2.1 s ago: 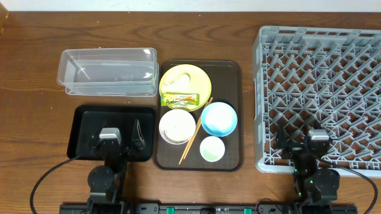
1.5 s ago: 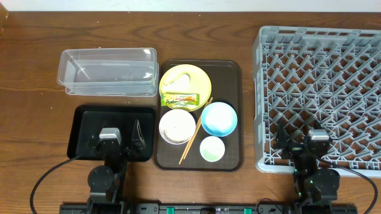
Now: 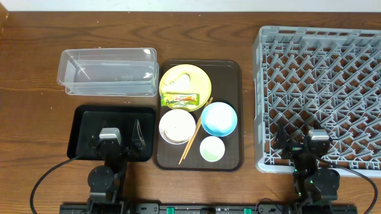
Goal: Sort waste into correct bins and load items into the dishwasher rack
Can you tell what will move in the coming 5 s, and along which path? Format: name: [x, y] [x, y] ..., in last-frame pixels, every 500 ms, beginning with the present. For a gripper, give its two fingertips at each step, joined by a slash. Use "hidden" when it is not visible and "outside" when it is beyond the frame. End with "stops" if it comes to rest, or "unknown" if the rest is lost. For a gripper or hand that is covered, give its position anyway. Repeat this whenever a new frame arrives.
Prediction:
crumpled white tissue: [178, 82] [178, 82] [178, 82] [178, 82] hidden hidden hidden hidden [174, 92] [176, 92] hidden
robot's left gripper: [107, 123]/[136, 121] [107, 123]/[136, 121] [106, 128]/[135, 124] [108, 121]/[138, 116] [117, 93]/[146, 90] [156, 66]/[182, 73] [173, 76]/[195, 84] [176, 86]/[186, 89] [175, 69]/[181, 71] [144, 65]/[158, 65] [165, 84]/[183, 87]

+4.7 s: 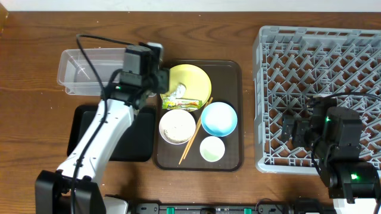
crumpled white tissue: [177, 92] hidden hidden hidden hidden hidden [135, 76] stops
robot's left gripper: [154, 74]/[171, 76] [167, 92]/[184, 95] [175, 97]/[176, 97] [154, 70]/[155, 71] [119, 66]/[136, 65] [160, 87]/[175, 84] [179, 100]/[193, 101] [180, 98]/[196, 111] [182, 100]/[195, 115] [183, 101]/[195, 116] [185, 94]/[197, 109]

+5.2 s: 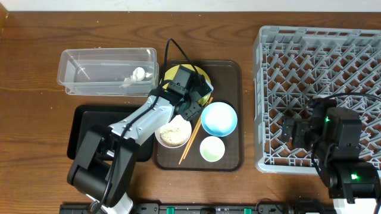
green snack wrapper: hidden hidden hidden hidden hidden hidden hidden hidden [137, 56] hidden [136, 84]
robot's left gripper: [185, 95]/[197, 108] [187, 101]/[194, 110] [191, 102]/[193, 104] [189, 105]/[191, 107] [188, 104]/[192, 109] [189, 104]/[191, 105] [187, 86]/[188, 86] [138, 48]/[140, 48] [127, 56]/[138, 56] [143, 91]/[156, 92] [174, 114]/[186, 115]

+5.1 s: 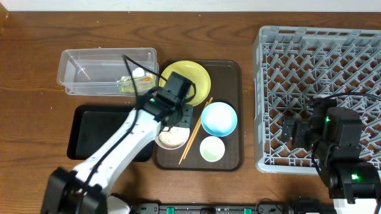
white bowl: [171, 131] [171, 131] [170, 127] [159, 126] [148, 124] [138, 122] [134, 118] [133, 117] [135, 118] [133, 115] [131, 112]
leftover rice: [171, 134] [171, 134] [170, 130] [157, 129] [145, 129] [133, 129] [127, 135] [124, 138] stops
robot's left gripper: [175, 117]/[188, 118] [184, 130]/[193, 131] [187, 132]/[188, 132] [185, 126]/[186, 126] [158, 117]/[159, 117] [145, 117]/[145, 117] [129, 110]/[129, 109] [127, 105]/[127, 105] [127, 105]/[127, 105] [126, 103]/[125, 102] [125, 102]/[125, 102]

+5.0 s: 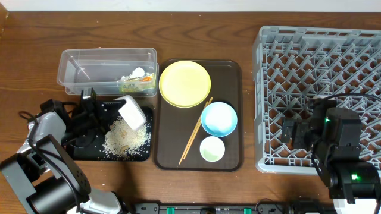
white bowl: [131, 112] [142, 115] [164, 122] [175, 129] [178, 133] stops
pale green cup: [212, 149] [212, 149] [212, 149] [212, 149] [212, 149] [211, 142] [207, 124] [212, 106] [226, 99] [234, 109] [235, 108]
robot's left gripper: [125, 102]/[125, 102] [143, 104]/[143, 104] [182, 124]/[183, 124] [186, 131]/[191, 131] [185, 123]/[197, 126] [199, 139]/[211, 144] [203, 139]/[204, 139] [197, 91]/[197, 91] [220, 104]/[220, 103] [227, 111]/[227, 111] [227, 111]/[228, 110]
robot's right gripper: [283, 119]/[317, 121] [283, 120]/[317, 121] [283, 120]/[317, 121] [283, 120]/[317, 121] [283, 120]/[317, 121] [283, 120]/[317, 121] [283, 119]/[317, 121] [263, 117]/[292, 109] [238, 124]/[251, 105] [237, 120]/[239, 101] [237, 118]/[239, 104]

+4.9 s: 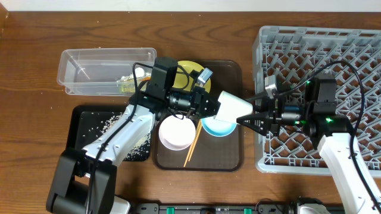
pale green cup: [234, 109] [237, 103] [286, 97] [322, 117] [337, 134] [330, 136] [330, 136] [330, 136] [330, 136] [330, 136] hidden
blue bowl: [219, 119] [219, 119] [219, 119] [219, 119] [219, 119] [219, 119] [219, 119] [219, 119] [220, 118] [222, 117] [232, 80]
robot's left gripper: [227, 111]/[227, 111] [213, 111]/[222, 107] [162, 110]/[178, 108] [141, 108]/[159, 106] [140, 108]/[158, 106] [138, 111]/[158, 109] [153, 123]/[173, 122] [149, 131]/[168, 130] [140, 130]/[160, 128] stops
robot's right gripper: [237, 118]/[239, 104] [240, 109]/[248, 101] [285, 100]/[303, 100] [337, 122]/[356, 131] [334, 128]/[352, 139] [325, 123]/[351, 138] [295, 91]/[318, 95] [238, 97]/[252, 91] [233, 110]/[241, 108] [237, 114]/[237, 114] [252, 71]/[252, 71]

